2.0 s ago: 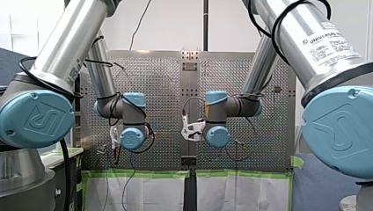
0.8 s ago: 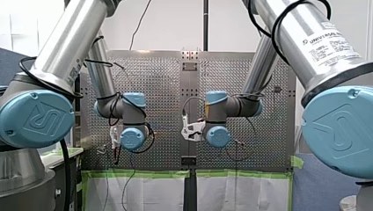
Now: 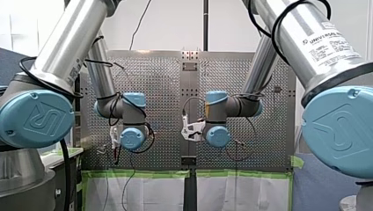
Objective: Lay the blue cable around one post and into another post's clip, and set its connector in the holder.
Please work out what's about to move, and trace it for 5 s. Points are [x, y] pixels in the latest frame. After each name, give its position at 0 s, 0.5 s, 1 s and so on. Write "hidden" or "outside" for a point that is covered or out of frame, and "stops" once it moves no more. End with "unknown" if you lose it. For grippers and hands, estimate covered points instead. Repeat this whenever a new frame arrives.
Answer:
robot's left gripper: [146, 128] [146, 128] [146, 128] [146, 128] [146, 128] [147, 133] [147, 134] [147, 134] [147, 134] [145, 126] [145, 113]
robot's right gripper: [202, 125] [202, 125] [202, 125] [202, 125] [202, 125] [202, 125] [202, 125] [204, 146] [205, 149] [218, 168] [230, 186]

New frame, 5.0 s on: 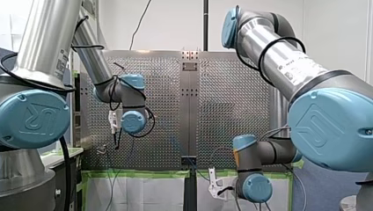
blue cable: [133, 159] [132, 156] [140, 156] [132, 152] [128, 144] [124, 137] [114, 127] [112, 122] [109, 116] [105, 109] [100, 102]
robot's left gripper: [145, 113] [144, 111] [142, 111] [141, 110] [137, 100] [126, 90] [121, 82] [116, 77] [114, 67] [112, 56] [105, 50]
robot's right gripper: [230, 185] [223, 180] [212, 155] [206, 133] [200, 111] [190, 103] [186, 78] [183, 75] [179, 67] [176, 59] [173, 53]

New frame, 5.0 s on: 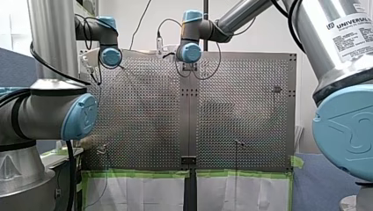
blue cable: [100, 102] [98, 103] [98, 105] [99, 106] [100, 108] [100, 109] [102, 110] [104, 111] [106, 111] [108, 110] [109, 108]
robot's left gripper: [105, 50] [103, 48] [102, 53] [101, 54] [100, 58] [102, 62] [103, 65] [106, 68] [107, 69] [109, 76] [109, 78]
robot's right gripper: [173, 53] [171, 53] [171, 56] [168, 64] [174, 67] [174, 69] [174, 69] [173, 70] [173, 71] [175, 78] [181, 87]

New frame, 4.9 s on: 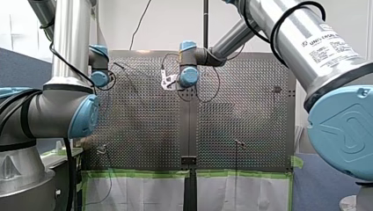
blue cable: [108, 108] [111, 106] [116, 104] [120, 103] [125, 102] [130, 102] [134, 101] [139, 101] [143, 101] [146, 102] [149, 102]
robot's right gripper: [179, 85] [190, 94] [200, 103] [211, 111] [216, 125] [221, 132] [229, 138] [240, 148] [251, 155] [263, 149] [279, 147]

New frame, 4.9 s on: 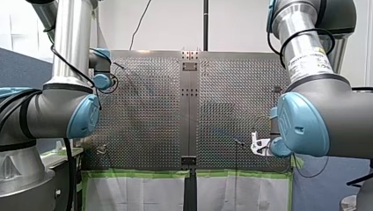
robot's left gripper: [111, 81] [112, 80] [111, 80] [112, 80] [113, 82] [111, 76] [102, 79] [102, 65] [99, 40] [108, 33] [110, 46]
robot's right gripper: [275, 146] [283, 148] [279, 150] [281, 150] stops

